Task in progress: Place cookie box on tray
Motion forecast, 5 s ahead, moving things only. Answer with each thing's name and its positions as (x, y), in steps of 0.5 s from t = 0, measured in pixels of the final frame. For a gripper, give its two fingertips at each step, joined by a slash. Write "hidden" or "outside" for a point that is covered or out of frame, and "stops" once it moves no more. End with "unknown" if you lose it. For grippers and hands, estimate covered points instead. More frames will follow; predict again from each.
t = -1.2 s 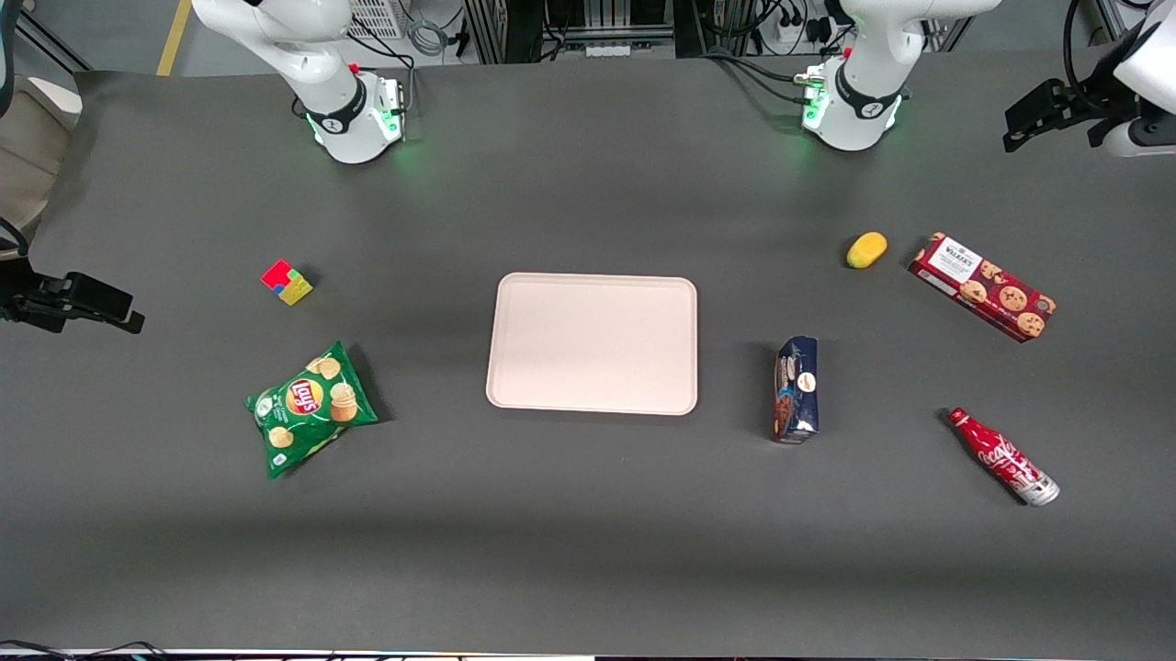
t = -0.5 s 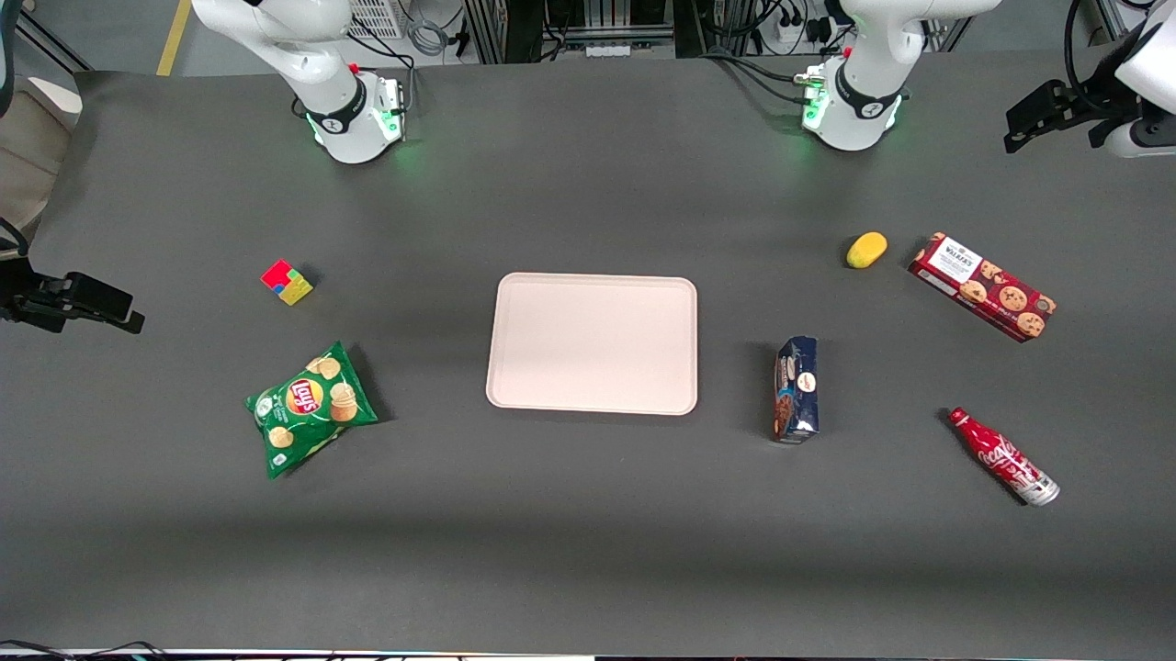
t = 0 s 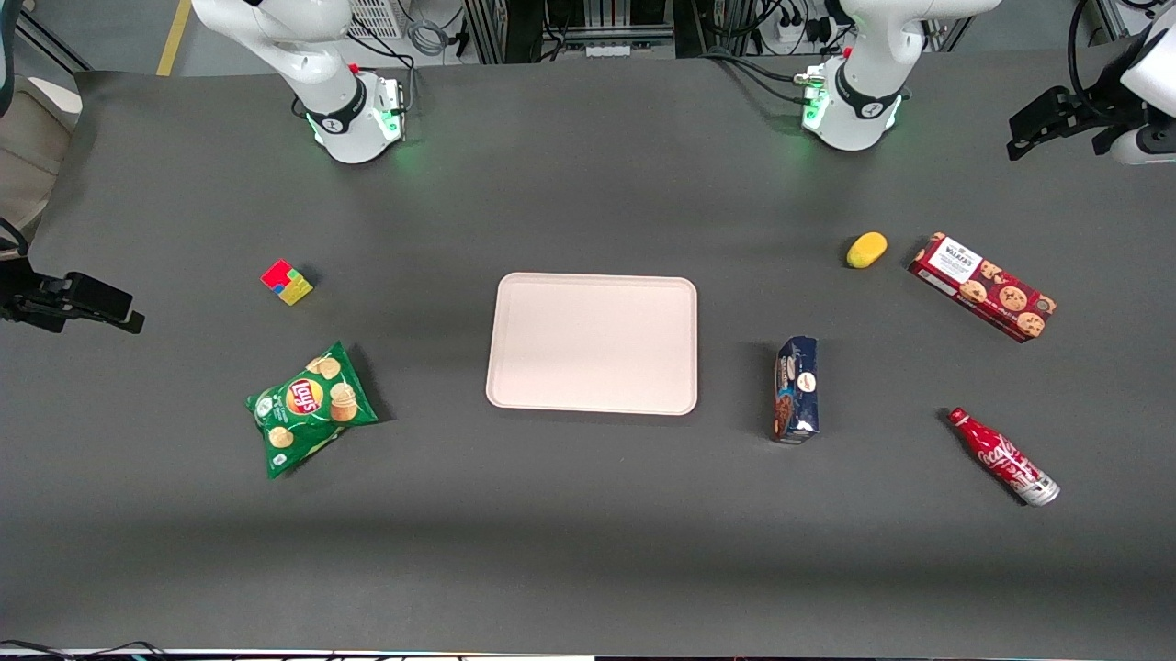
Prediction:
dark blue cookie box: (796, 389) (796, 389) (796, 389) (796, 389) (796, 389) (796, 389) (798, 392) (830, 359) (783, 263) (695, 252) (673, 310)
right gripper: (1011, 158)/(1009, 145) (1008, 162)/(1006, 148) (944, 233)/(941, 218) (863, 323)/(858, 308) (785, 402)/(787, 389) (773, 389)/(797, 382) (780, 387)/(811, 386) (817, 350)/(846, 347) (772, 256)/(799, 249) (682, 248)/(710, 245) (659, 311)/(688, 311)

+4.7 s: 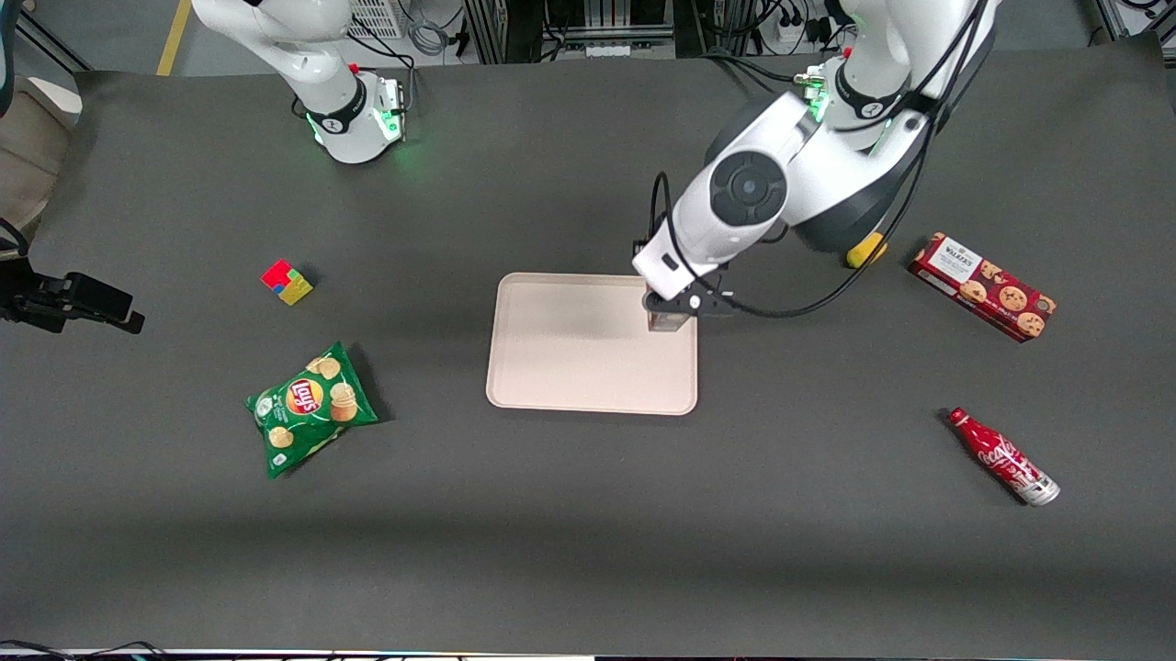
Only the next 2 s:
dark blue cookie box: (669, 285) (676, 330) stops
right gripper: (654, 281)/(684, 281) (663, 334)/(691, 334) (665, 340)/(696, 340) (709, 266)/(733, 267) (899, 168)/(905, 159)

